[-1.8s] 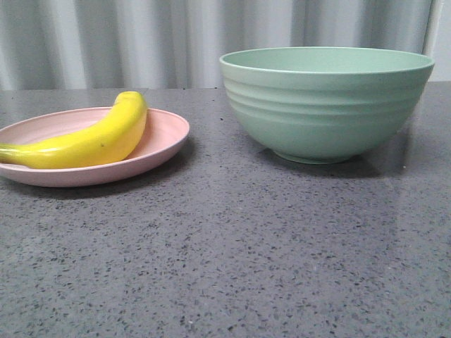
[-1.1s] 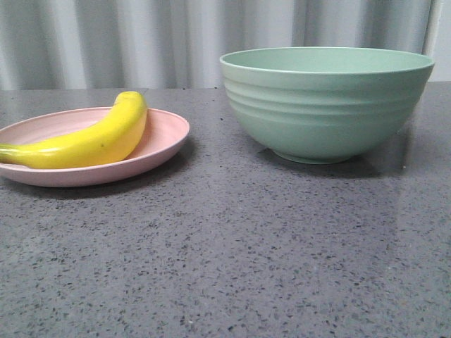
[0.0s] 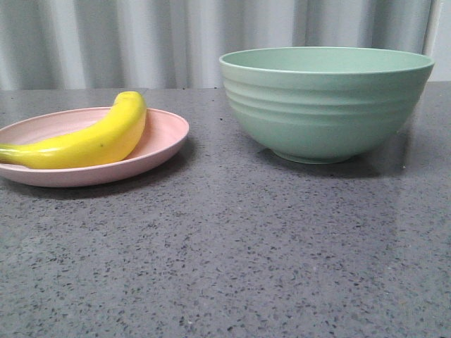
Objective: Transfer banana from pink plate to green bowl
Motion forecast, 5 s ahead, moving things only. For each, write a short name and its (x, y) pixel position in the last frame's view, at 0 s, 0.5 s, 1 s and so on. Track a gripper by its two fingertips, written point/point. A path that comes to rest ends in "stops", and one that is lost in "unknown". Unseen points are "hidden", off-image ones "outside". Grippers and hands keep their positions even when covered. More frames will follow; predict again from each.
left gripper: outside outside outside outside outside outside outside outside (108, 111)/(58, 106) (116, 141)/(70, 124) (116, 156)/(82, 131)

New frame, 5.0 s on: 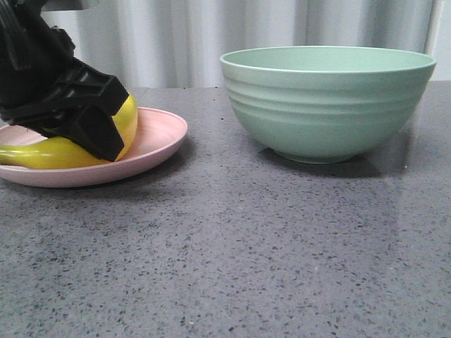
yellow banana: (87, 142) (100, 80) (179, 51) (186, 59) (193, 66) (269, 21) (318, 67) (330, 100) stops
left gripper: (116, 156)/(82, 131) (137, 89)/(97, 68) (224, 65)/(176, 37) (236, 58)/(184, 39) (248, 51)/(192, 41) outside outside outside outside outside outside

